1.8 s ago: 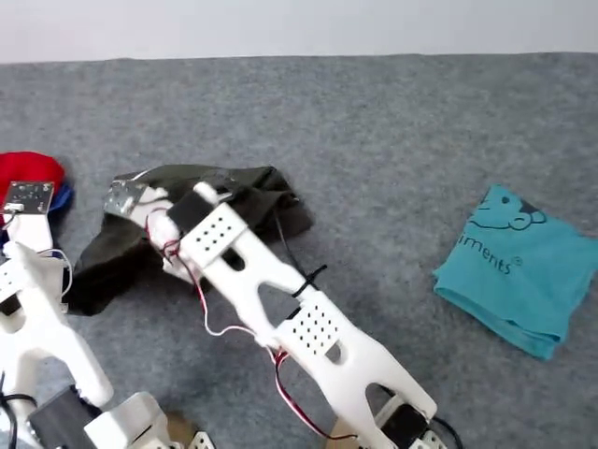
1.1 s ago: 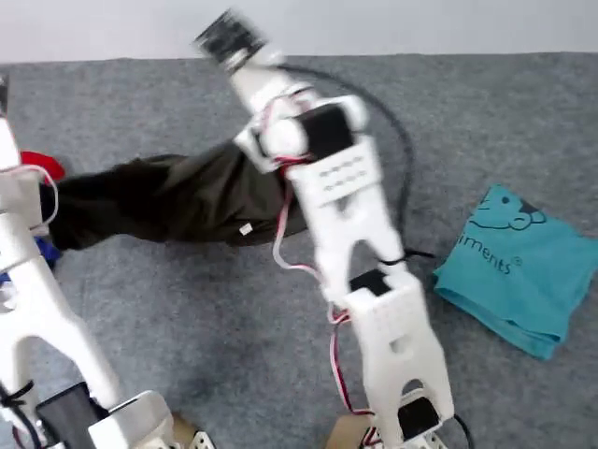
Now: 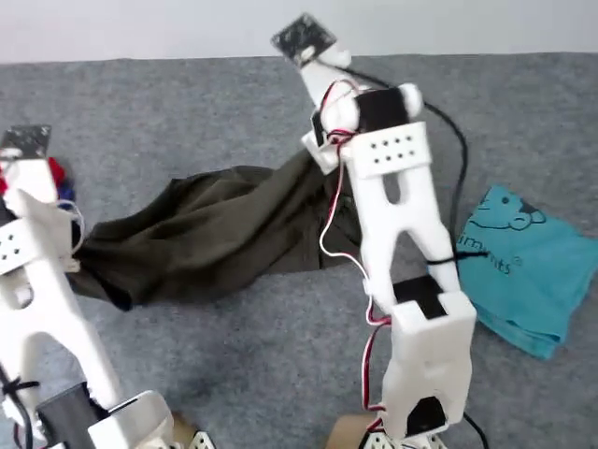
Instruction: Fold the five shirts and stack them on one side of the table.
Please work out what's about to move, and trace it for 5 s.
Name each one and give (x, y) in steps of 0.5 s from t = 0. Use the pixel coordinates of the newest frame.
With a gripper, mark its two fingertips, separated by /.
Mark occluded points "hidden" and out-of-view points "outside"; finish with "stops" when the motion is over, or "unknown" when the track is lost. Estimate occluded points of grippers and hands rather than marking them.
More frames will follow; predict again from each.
left gripper: (75, 261)/(80, 259) (84, 270)/(90, 268) (81, 270)/(87, 268) (82, 271)/(87, 269) (84, 271)/(90, 270) (87, 272)/(93, 270) (87, 272)/(93, 270) (87, 272)/(93, 270) (77, 264)/(101, 256) (89, 276)/(118, 283) (115, 303)/(140, 337)
right gripper: (313, 154)/(319, 152) (312, 169)/(318, 166) (310, 219)/(328, 198) (305, 240)/(327, 213) (298, 243)/(319, 218) (291, 246)/(311, 223) (292, 245)/(300, 239) (293, 239)/(298, 236) (308, 202)/(313, 198) (314, 188)/(318, 184) (313, 190)/(318, 186)

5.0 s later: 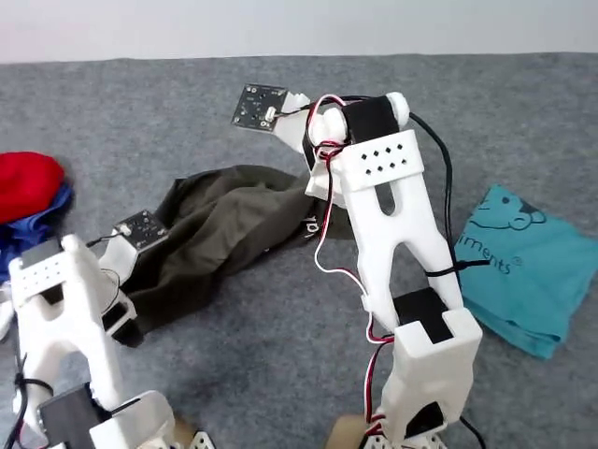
dark olive T-shirt: (221, 239) (221, 239) (214, 229) (230, 210) (229, 241) (235, 254) (235, 248) (235, 249) (236, 242) (233, 209) (231, 210)
left gripper: (115, 303)/(140, 337) (121, 318)/(133, 332) (94, 281)/(100, 284) (56, 232)/(62, 234) (56, 252)/(62, 254) (65, 264)/(71, 267) (67, 262)/(73, 265) (69, 262)/(75, 265) (61, 245)/(67, 248) (25, 186)/(29, 189) (0, 136)/(3, 140)
right gripper: (313, 190)/(318, 186) (313, 190)/(318, 186) (316, 181)/(320, 177) (350, 167)/(355, 164) (311, 228)/(333, 204) (297, 255)/(319, 230) (292, 227)/(312, 205) (292, 227)/(300, 219) (302, 202)/(307, 198) (353, 143)/(359, 140) (447, 129)/(455, 125)

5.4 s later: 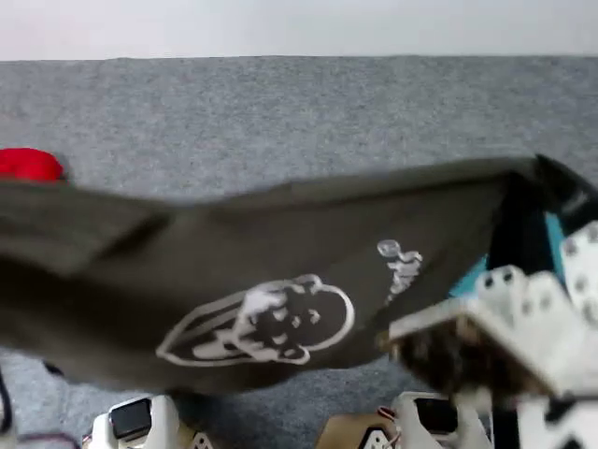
dark olive T-shirt: (246, 276) (240, 280) (260, 275) (267, 246) (271, 198) (271, 189) (268, 229) (268, 242) (271, 253) (272, 257) (272, 258)
left gripper: outside (0, 178)/(4, 181) (86, 166)/(92, 168) (127, 114)/(132, 116) (152, 53)/(158, 55) (154, 51)/(160, 53) (149, 124)/(154, 126) (153, 190)/(159, 193) (147, 265)/(152, 268) (149, 317)/(154, 320) (147, 324)/(155, 332)
right gripper: (521, 166)/(534, 160) (497, 171)/(506, 166) (407, 177)/(413, 173) (397, 133)/(402, 130) (388, 84)/(393, 80) (387, 80)/(392, 76) (386, 162)/(392, 159) (385, 180)/(391, 177) (392, 234)/(397, 231) (400, 264)/(406, 261) (399, 265)/(408, 261)

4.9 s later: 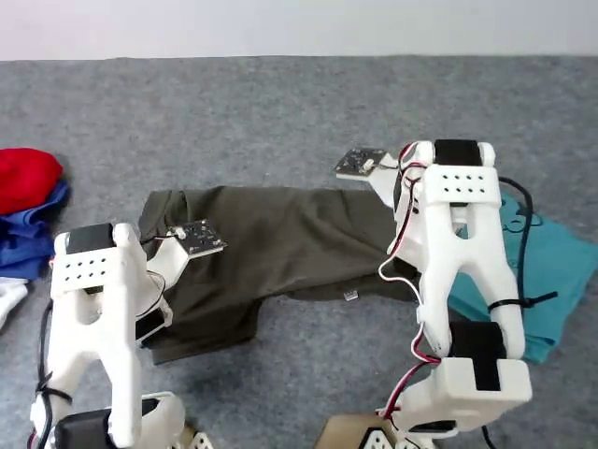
left gripper: (149, 329)/(155, 334) (136, 301)/(154, 323) (130, 224)/(157, 226) (141, 215)/(164, 215) (148, 202)/(167, 202) (141, 187)/(162, 187) (146, 207)/(166, 208) (150, 228)/(171, 230) (157, 229)/(178, 233) (36, 236)/(56, 239) outside
right gripper: (400, 267)/(406, 264) (397, 261)/(420, 252) (376, 211)/(400, 200) (376, 210)/(398, 201) (376, 204)/(397, 197) (376, 185)/(398, 178) (381, 200)/(402, 193) (385, 215)/(406, 209) (374, 203)/(395, 196) (308, 243)/(327, 234) (225, 314)/(239, 298)

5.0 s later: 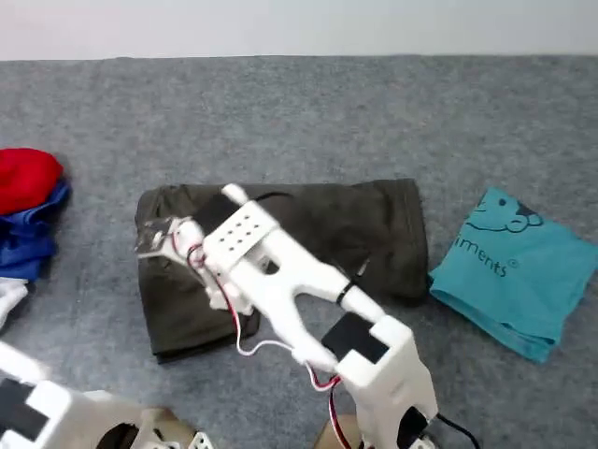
right gripper: (225, 314)/(239, 298) (203, 343)/(215, 325) (186, 365)/(195, 347) (188, 361)/(193, 353) (190, 358)/(193, 354) (190, 338)/(194, 333) (207, 304)/(210, 299) (221, 274)/(225, 269) (222, 255)/(233, 242) (213, 265)/(226, 249) (233, 322)/(244, 303)

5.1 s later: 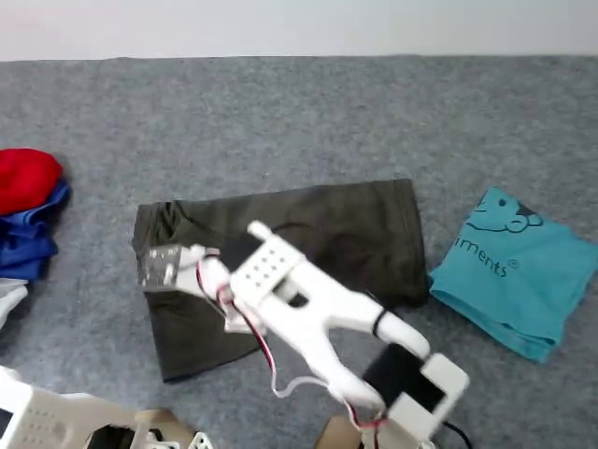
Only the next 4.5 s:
dark olive T-shirt: (275, 265) (275, 265) (274, 265) (275, 263) (279, 254) (281, 248) stops
right gripper: (238, 335)/(249, 316) (223, 365)/(231, 346) (209, 379)/(214, 365) (203, 353)/(206, 348) (207, 303)/(210, 298) (219, 272)/(224, 266) (217, 264)/(228, 250) (200, 294)/(212, 277) (190, 278)/(201, 262) (186, 260)/(198, 244)

